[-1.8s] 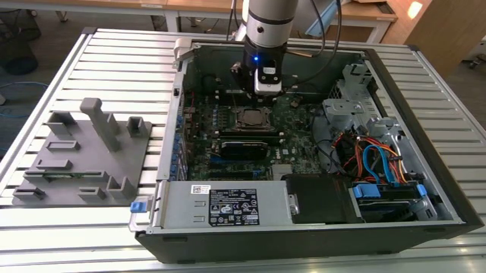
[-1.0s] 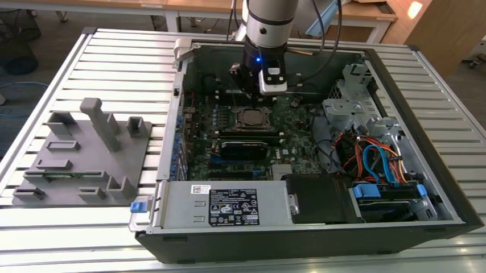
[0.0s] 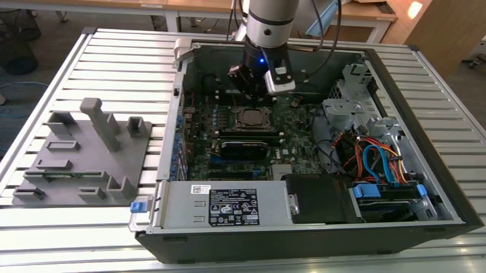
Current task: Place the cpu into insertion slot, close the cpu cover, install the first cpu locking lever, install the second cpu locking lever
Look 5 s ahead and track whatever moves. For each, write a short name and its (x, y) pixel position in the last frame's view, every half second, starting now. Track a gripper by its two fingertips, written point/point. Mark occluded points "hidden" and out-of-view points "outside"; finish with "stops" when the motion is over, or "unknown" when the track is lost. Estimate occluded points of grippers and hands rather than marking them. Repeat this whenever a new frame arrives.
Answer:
gripper: (254, 107)/(254, 107) (254, 107)/(254, 107) (251, 107)/(251, 107) (247, 107)/(247, 107) (246, 107)/(246, 107) (246, 107)/(246, 107) (246, 106)/(246, 106) (245, 106)/(245, 106) (241, 106)/(241, 106) (236, 106)/(236, 106) (236, 104)/(236, 104)

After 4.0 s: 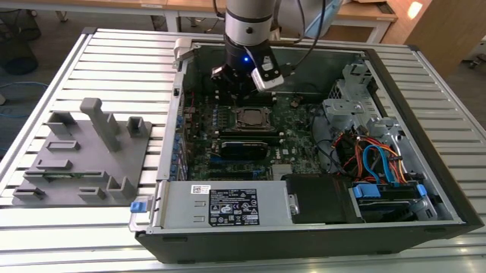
gripper: (241, 106)/(241, 106) (236, 106)/(236, 106) (236, 104)/(236, 104) (233, 103)/(232, 103) (230, 103)/(230, 103) (229, 101)/(229, 101) (229, 100)/(229, 100) (228, 98)/(228, 98) (227, 95)/(227, 95) stops

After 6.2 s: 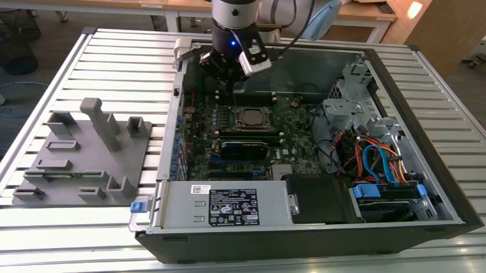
metal cpu locking lever: (234, 97) (234, 97) (235, 96) (237, 96) (238, 96) (242, 97) (249, 100) stops
gripper: (231, 93)/(231, 93) (232, 93)/(232, 93) (234, 93)/(234, 93) (236, 93)/(235, 93) (237, 93)/(237, 93) (239, 93)/(239, 93) (241, 93)/(241, 93) stops

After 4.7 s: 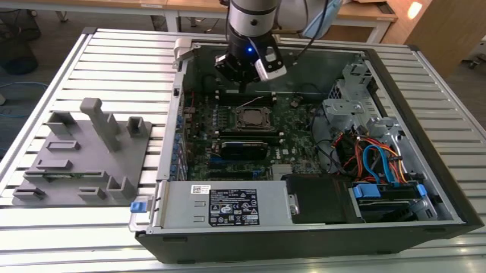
gripper: (243, 92)/(243, 92) (245, 94)/(245, 94) (247, 95)/(247, 95) (249, 96)/(249, 96) (250, 96)/(250, 96) (253, 97)/(253, 97) stops

